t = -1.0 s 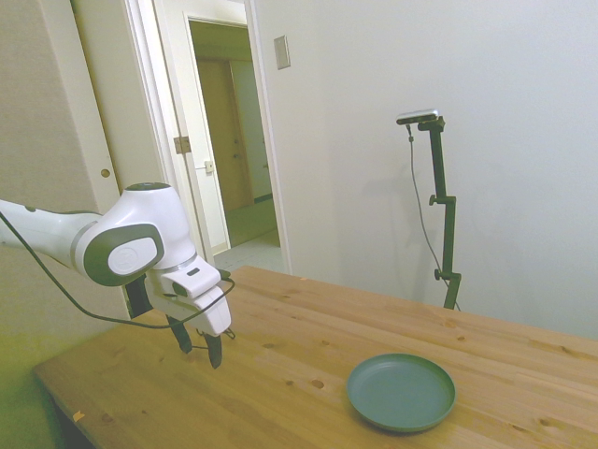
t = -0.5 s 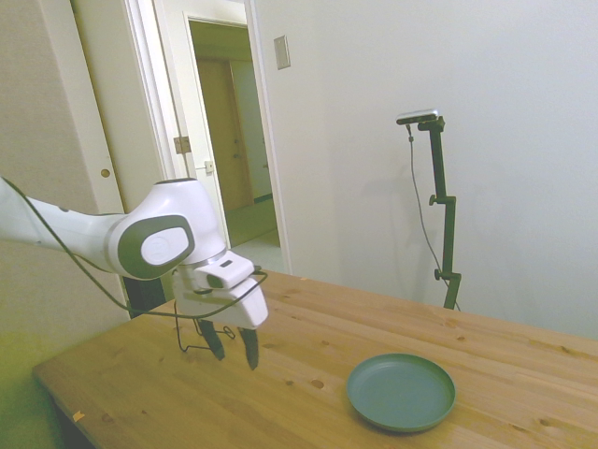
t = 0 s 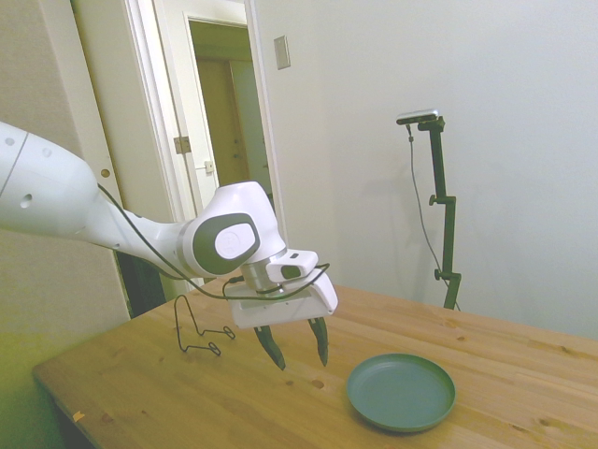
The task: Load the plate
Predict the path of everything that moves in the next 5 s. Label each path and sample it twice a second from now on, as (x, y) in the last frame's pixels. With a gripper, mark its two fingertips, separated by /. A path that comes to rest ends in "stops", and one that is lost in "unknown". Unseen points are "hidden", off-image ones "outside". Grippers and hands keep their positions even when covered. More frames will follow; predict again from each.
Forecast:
green plate: (401, 393) (401, 393) (401, 393) (401, 393) (410, 392) (419, 390) (418, 376) (401, 347) (327, 311) (271, 309) (254, 307)
gripper: (323, 360)/(285, 364) (344, 372)/(304, 382) (377, 378)/(338, 399) (388, 381)/(352, 406) (386, 387)/(361, 407) (382, 394)/(368, 405) (375, 395)/(374, 396) (354, 354)/(354, 354) (288, 311)/(288, 311) (235, 301)/(235, 301) (220, 295)/(220, 295)

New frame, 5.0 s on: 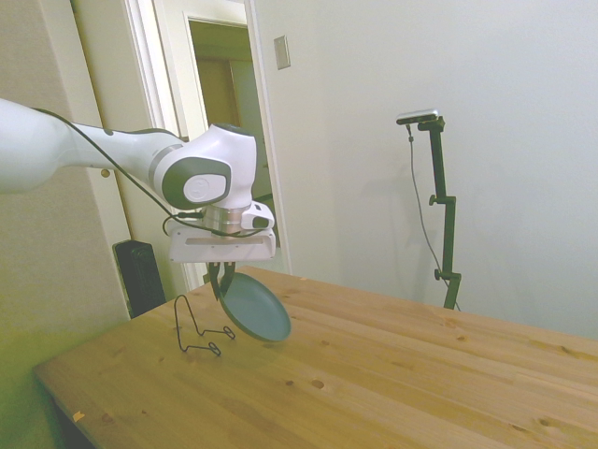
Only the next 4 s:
green plate: (254, 307) (212, 304) (192, 304) (188, 305) (187, 310) (186, 315) (189, 316) stops
gripper: (220, 295)/(220, 295) (182, 286)/(182, 286) (163, 286)/(163, 286) (156, 289)/(156, 289) (159, 294)/(159, 294) (158, 296)/(158, 296) (162, 296)/(162, 296) (165, 296)/(160, 295) (174, 291)/(153, 290)

